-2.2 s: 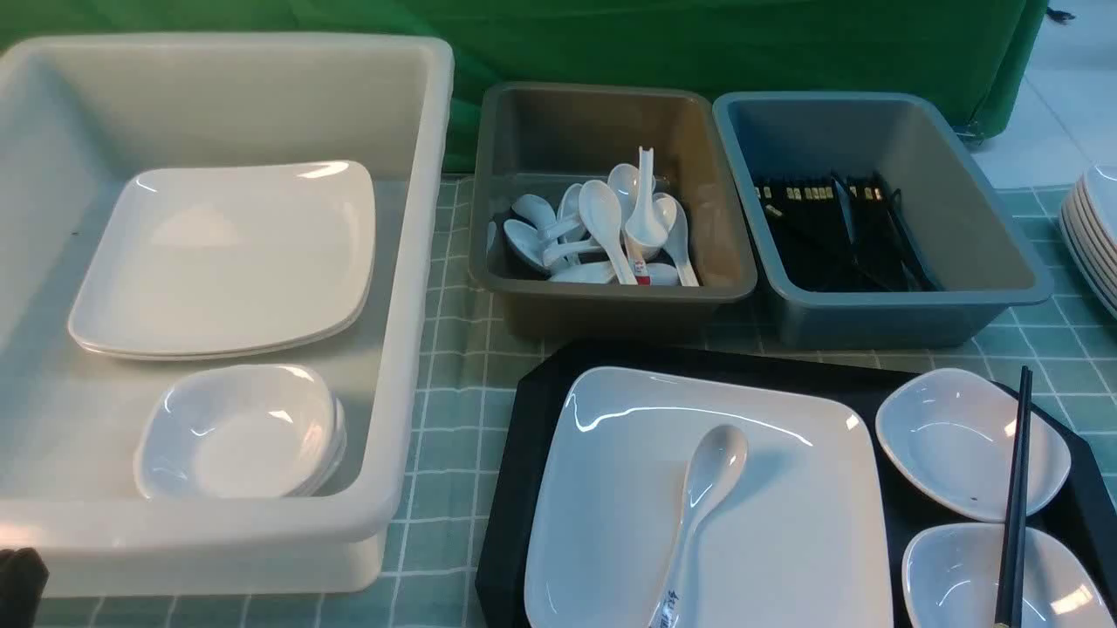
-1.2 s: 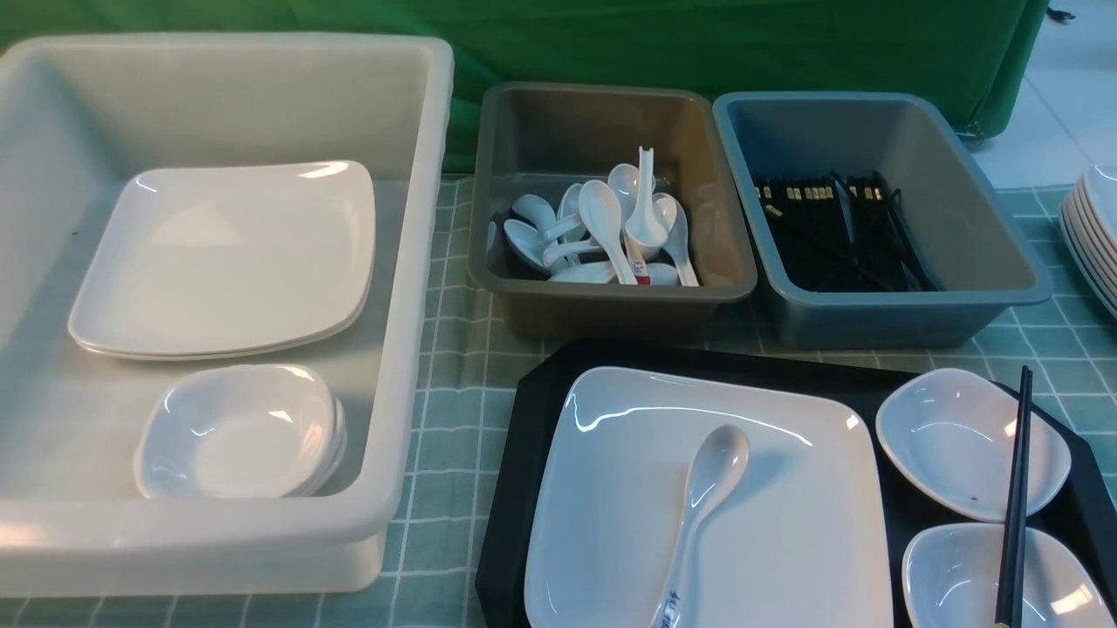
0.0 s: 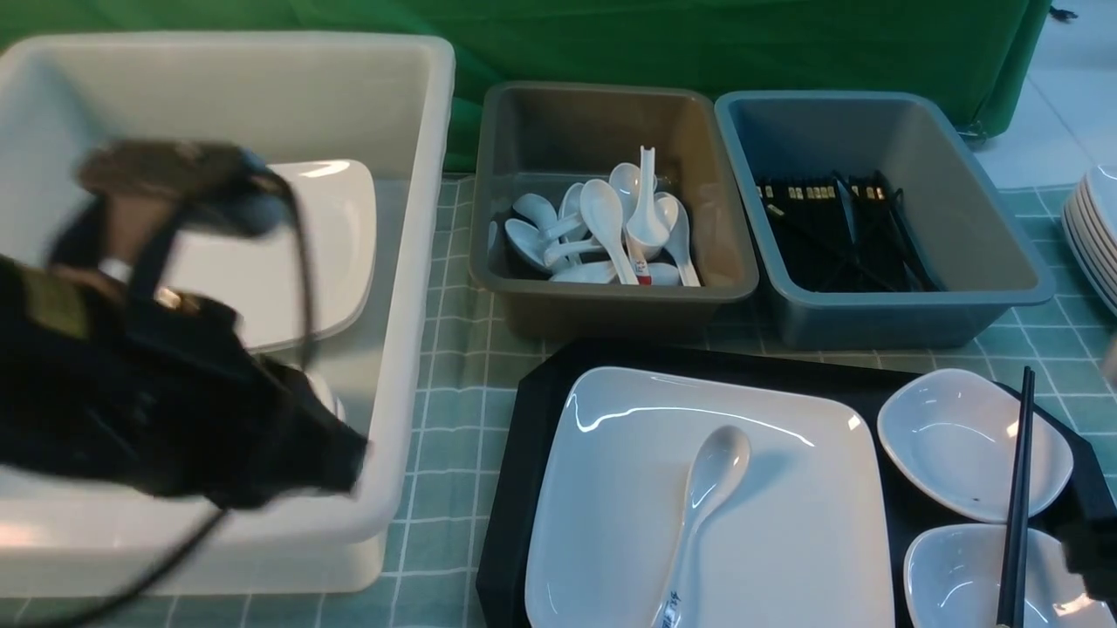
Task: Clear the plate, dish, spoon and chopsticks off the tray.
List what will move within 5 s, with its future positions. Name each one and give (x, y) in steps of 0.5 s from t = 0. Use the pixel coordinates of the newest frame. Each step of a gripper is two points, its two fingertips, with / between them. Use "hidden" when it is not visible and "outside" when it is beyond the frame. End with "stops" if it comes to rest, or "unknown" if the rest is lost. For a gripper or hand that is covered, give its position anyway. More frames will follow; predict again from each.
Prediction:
black chopsticks: (1016, 506) (1016, 506) (1003, 500) (1007, 391) (1062, 139) (855, 213) (850, 230) stops
white soup spoon: (700, 523) (700, 523) (700, 523) (700, 523) (700, 523) (700, 523) (700, 523) hidden hidden (768, 429) (689, 83)
robot's left gripper: (362, 478)/(362, 478) (488, 572)/(488, 572) (485, 560)/(485, 560) (486, 558)/(486, 558) (503, 525)/(503, 525) (491, 542)/(493, 543) (531, 519)/(532, 520) (640, 565)/(663, 578) (639, 605)/outside (686, 507)/(689, 509) (632, 135)/(637, 136)
robot's right gripper: (1089, 572)/(1094, 572) (967, 584)/(1046, 591) (963, 606)/(1004, 610) (1003, 579)/(1028, 582) (1040, 227)/(1065, 231) (864, 145)/(909, 154) (988, 107)/(994, 106) outside outside outside outside

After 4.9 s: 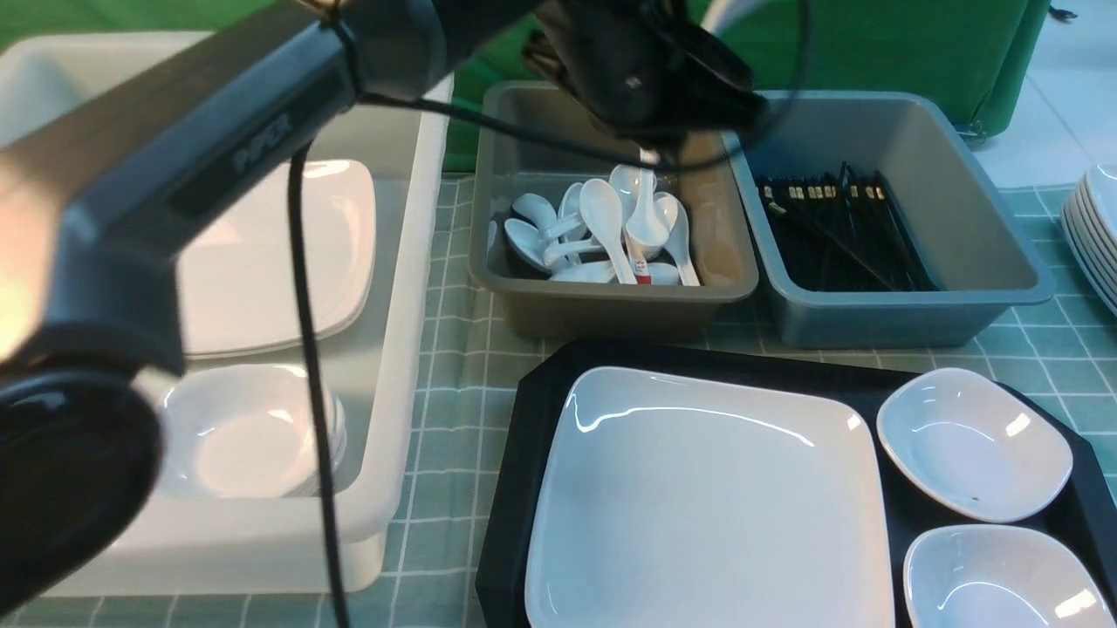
white soup spoon: (703, 52) (630, 208) (630, 208) (630, 208) (630, 208) (630, 208) (630, 208) (630, 208) hidden hidden (630, 208)
small white dish: (1005, 590) (1005, 590) (1005, 590) (1005, 590) (1005, 590) (1018, 587) (1039, 583) (1021, 414) (597, 319) (211, 283) (230, 405)
robot's left gripper: (665, 144)/(668, 145) (560, 173)/(607, 185) (498, 241)/(498, 241) (592, 579)/(593, 579) (748, 551)/(749, 552) (495, 375)/(497, 376) (283, 291)/(285, 291) (52, 265)/(54, 264) outside outside outside
robot's right gripper: outside outside (999, 603)/(1064, 568) (990, 590)/(1057, 556) outside/(1067, 623) outside outside (1012, 437)/(1023, 433) (376, 127)/(384, 120) (167, 358)/(174, 349) (185, 424)/(209, 386)

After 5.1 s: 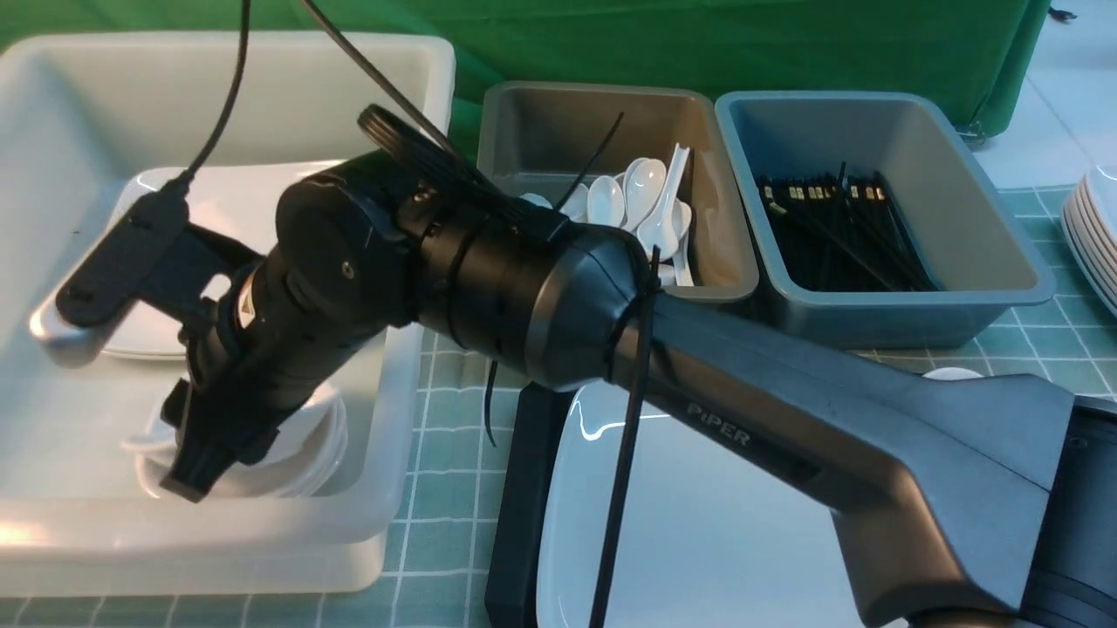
small white dish: (974, 445) (974, 445) (974, 445) (974, 445) (997, 450) (821, 291) (423, 163) (212, 346) (226, 424) stops
robot's left gripper: outside outside (276, 381)/(278, 381) (386, 436)/(387, 437) (372, 441)/(374, 442) (161, 376)/(163, 376) outside outside outside (271, 408)/(272, 408) (444, 496)/(444, 496)
robot's right gripper: (189, 439)/(220, 390) (409, 260)/(435, 220) (992, 327)/(1009, 317) (903, 533)/(966, 490) (935, 503)/(951, 491) (868, 280)/(877, 275) (280, 172)/(289, 164) (204, 415)/(223, 390) (344, 267)/(373, 229) (997, 333)/(1016, 330) (857, 437)/(920, 437)

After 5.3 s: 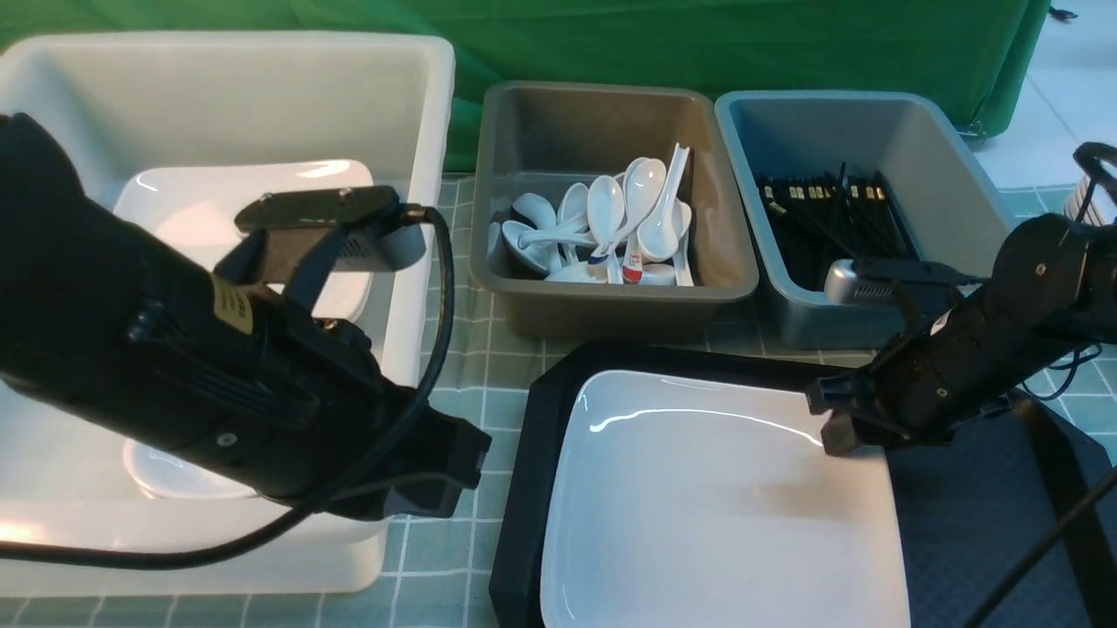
large white square plate: (724, 520) (804, 519) (836, 518) (839, 518) (849, 516) (864, 511) (747, 447) (728, 331) (343, 120) (170, 107) (195, 180)
robot's left gripper: (445, 492)/(445, 492) (503, 504)/(503, 504) (600, 550)/(633, 562) (633, 562)/(714, 588) (698, 580)/(714, 582) (694, 501)/(699, 502) (596, 367)/(600, 367) (543, 201)/(547, 200) outside outside (55, 152)/(58, 150)
robot's right gripper: (834, 445)/(867, 444) (971, 432)/(997, 433) (997, 461)/(1084, 460) outside outside outside outside outside outside outside outside

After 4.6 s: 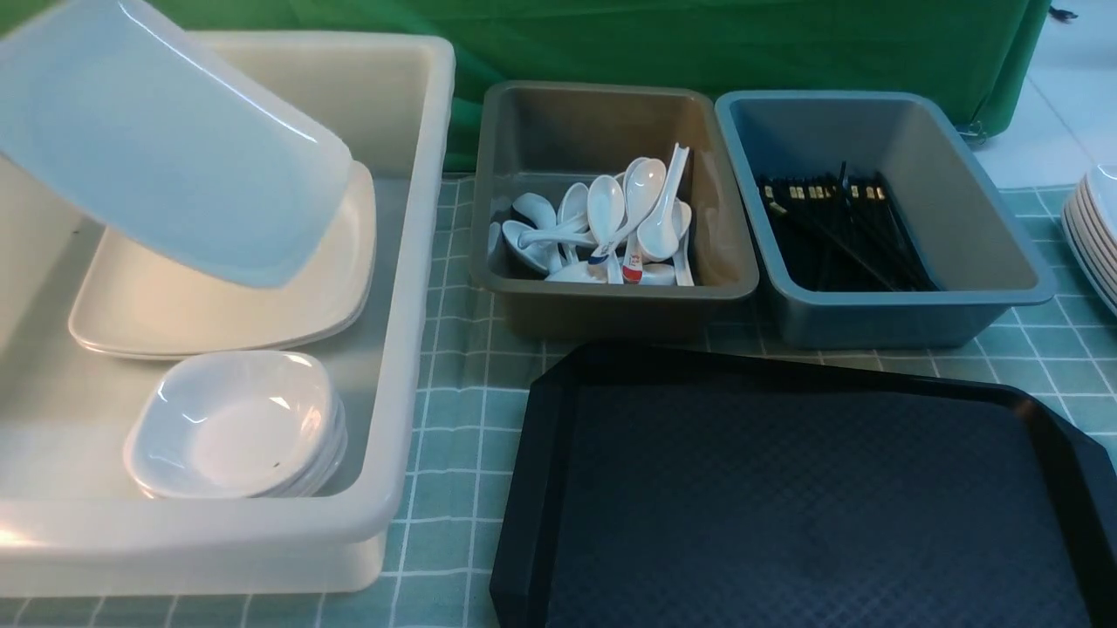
large white square plate: (162, 140) (205, 192) (241, 238) stops
robot's left gripper: outside (57, 175)/(64, 172) (71, 264)/(124, 244) (97, 235)/(120, 227) outside (188, 383)/(188, 383) (203, 553)/(205, 554) (9, 462)/(11, 462) (39, 569)/(42, 570) stops

